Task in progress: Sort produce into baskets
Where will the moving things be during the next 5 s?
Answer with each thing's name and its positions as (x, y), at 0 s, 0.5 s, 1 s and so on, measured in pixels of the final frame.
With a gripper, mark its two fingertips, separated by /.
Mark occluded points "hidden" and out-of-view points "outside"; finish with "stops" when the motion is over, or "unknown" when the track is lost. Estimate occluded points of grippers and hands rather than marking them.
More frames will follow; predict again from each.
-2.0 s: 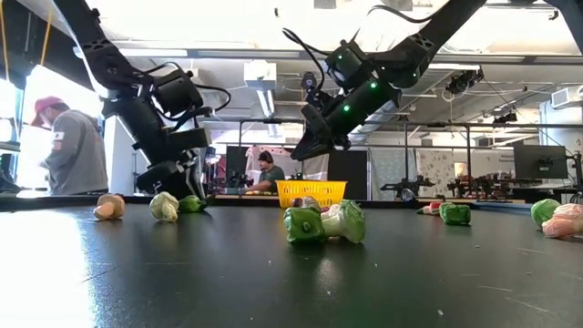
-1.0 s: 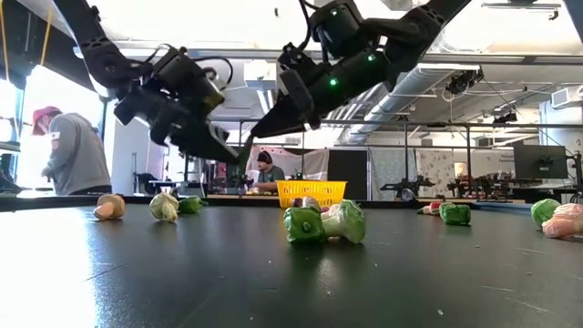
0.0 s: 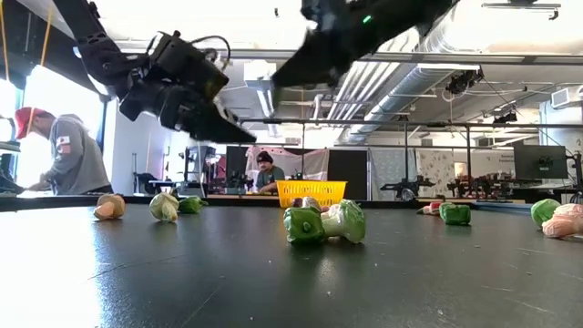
dark green toy vegetable: (276, 95) (477, 37) hidden hidden hidden hidden hidden hidden hidden hidden hidden
red-capped toy mushroom: (110, 207) (110, 207) (110, 207) (110, 207) (110, 207) (110, 207) (110, 207) (109, 207) (33, 206) (24, 205) (17, 206)
left gripper: (255, 142)/(257, 139) (257, 142)/(259, 138) (258, 141)/(259, 137) (259, 141)/(260, 137) (258, 142)/(260, 138) (236, 182)/(240, 179) (190, 201)/(196, 199) (118, 195)/(124, 194) (90, 182)/(100, 183) (23, 178)/(56, 180) (2, 201)/(32, 200)
right gripper: (271, 79)/(277, 86) (470, 26)/(483, 24) outside outside outside (547, 68)/(555, 67) (411, 66)/(417, 68) (379, 121)/(383, 124) (372, 128)/(376, 132) stops

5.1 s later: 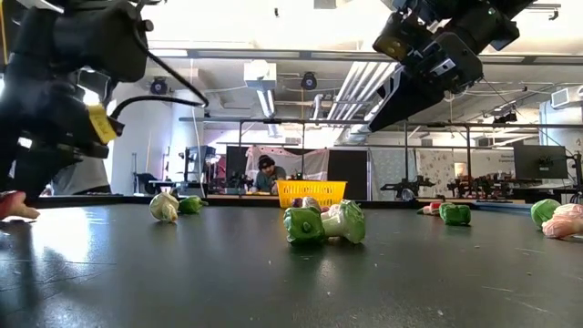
red-capped toy mushroom: (15, 206) (33, 207) (124, 179) (215, 152) (271, 137) (295, 155) (295, 176) (292, 177) hidden hidden hidden
left gripper: (0, 207)/(28, 205) (5, 217)/(44, 208) (106, 188)/(131, 181) (207, 159)/(218, 154) (270, 145)/(275, 140) (295, 162)/(299, 157) (293, 180)/(300, 176) (288, 182)/(297, 179) (288, 179)/(298, 176) (297, 157)/(302, 155) (285, 125)/(288, 121)
right gripper: (368, 128)/(372, 132) (365, 126)/(369, 129) (362, 122)/(366, 126) (359, 117)/(364, 122) (357, 116)/(360, 120) (356, 115)/(359, 119) (354, 115)/(358, 119) (353, 115)/(357, 120) (348, 116)/(351, 120) (325, 123)/(330, 128) (289, 155)/(296, 160)

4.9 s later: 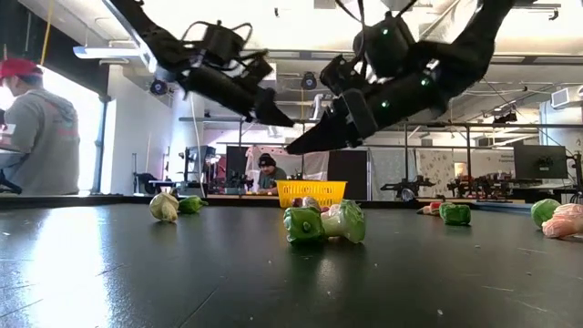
purple and white toy vegetable: (302, 205) (302, 205) (302, 205) (302, 205) (294, 130) (278, 92) hidden hidden hidden hidden hidden
left gripper: (291, 128)/(295, 124) (258, 113)/(261, 108) (245, 127)/(248, 122) (244, 128)/(247, 124) (244, 128)/(247, 124) (245, 126)/(248, 121) stops
right gripper: (284, 149)/(291, 154) (311, 179)/(316, 183) (299, 202)/(306, 205) (303, 204)/(308, 206) (295, 136)/(302, 138) (277, 97)/(283, 99) (303, 96)/(309, 97) (333, 99)/(338, 101) (313, 140)/(320, 142) (300, 148)/(306, 150) (292, 145)/(298, 148)

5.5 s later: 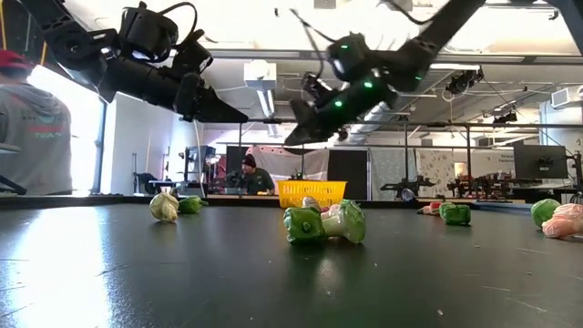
red toy chili pepper: (328, 211) (328, 211) (329, 212) (336, 201) (396, 150) (475, 98) hidden hidden hidden hidden hidden
right gripper: (283, 142)/(289, 146) (320, 171)/(326, 175) (336, 198)/(343, 202) (336, 202)/(343, 204) (392, 152)/(401, 153) (472, 100)/(486, 101) outside outside outside outside (414, 163)/(420, 168)

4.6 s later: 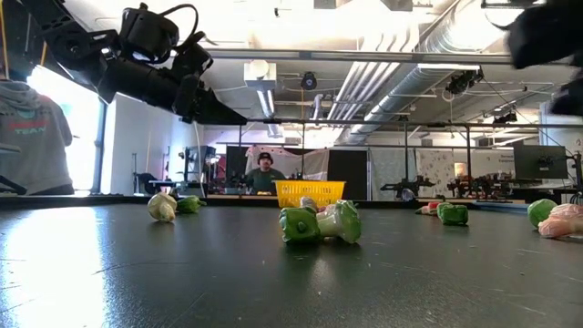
beige toy mushroom: (307, 209) (307, 209) (307, 209) (307, 209) (306, 209) (303, 209) (302, 209) (290, 211) (287, 209) (286, 205) (294, 172)
right gripper: outside (414, 163)/(420, 168) (337, 173)/(344, 178) (300, 197)/(308, 201) (309, 212)/(324, 214) (308, 199)/(317, 203) (296, 188)/(311, 191) (295, 210)/(305, 207) (291, 212)/(299, 208) (286, 210)/(293, 205) (293, 177)/(300, 173)

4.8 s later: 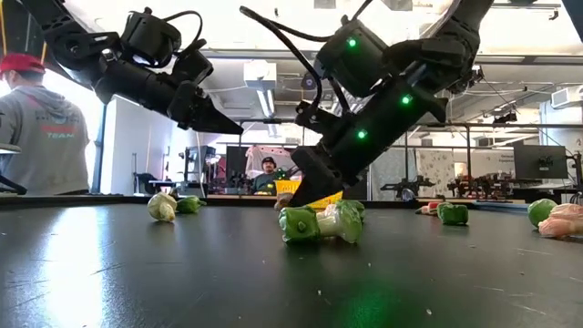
beige toy mushroom: (285, 203) (308, 126) (318, 93) (318, 96) (319, 114) (320, 148) (322, 181) hidden hidden hidden hidden
left gripper: (241, 135)/(244, 130) (241, 135)/(243, 131) (240, 135)/(243, 131) (240, 135)/(243, 131) (240, 136)/(243, 131) (240, 136)/(243, 131) (240, 136)/(243, 131) (240, 138)/(242, 133) (239, 140)/(241, 137) (235, 144)/(238, 140) (233, 146)/(236, 142)
right gripper: (283, 209)/(290, 204) (307, 130)/(314, 126) (317, 95)/(325, 92) (317, 97)/(325, 94) (316, 114)/(324, 112) (315, 147)/(324, 146) (313, 180)/(324, 179) (312, 179)/(324, 179) (306, 173)/(313, 172) (324, 165)/(331, 166) (335, 160)/(342, 163)

